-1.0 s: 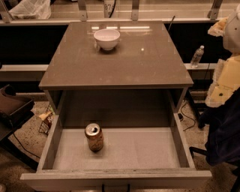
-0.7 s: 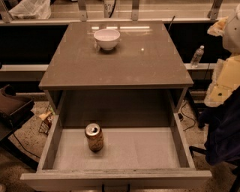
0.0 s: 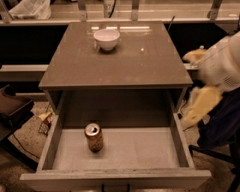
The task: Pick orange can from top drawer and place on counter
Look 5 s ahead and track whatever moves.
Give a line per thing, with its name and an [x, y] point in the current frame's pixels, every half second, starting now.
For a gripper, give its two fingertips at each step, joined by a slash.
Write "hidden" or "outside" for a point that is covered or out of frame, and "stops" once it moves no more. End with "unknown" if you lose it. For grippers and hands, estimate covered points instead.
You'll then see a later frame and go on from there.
orange soda can: [94, 138] [94, 138] [94, 138] [94, 138] [94, 138] [94, 138] [94, 138] [94, 138] [94, 138] [91, 138] [88, 137]
robot gripper: [183, 58]/[183, 125] [155, 68]/[151, 128] [144, 68]/[137, 128] [137, 69]/[130, 130] [126, 84]/[122, 142] [115, 99]/[113, 153] [109, 107]/[105, 157] [105, 112]/[100, 159] [97, 122]/[93, 154] [83, 127]/[85, 147] [80, 126]/[81, 146]

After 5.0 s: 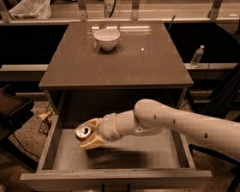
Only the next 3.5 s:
orange soda can: [88, 137] [76, 111] [65, 85] [56, 63] [54, 50] [63, 53] [65, 56] [63, 56]
robot gripper: [80, 126]/[81, 146] [68, 100]/[67, 119] [57, 74]/[53, 91] [48, 52]/[43, 67] [46, 39]/[41, 52] [56, 43]/[51, 54] [59, 46]/[54, 56] [57, 46]/[53, 56]

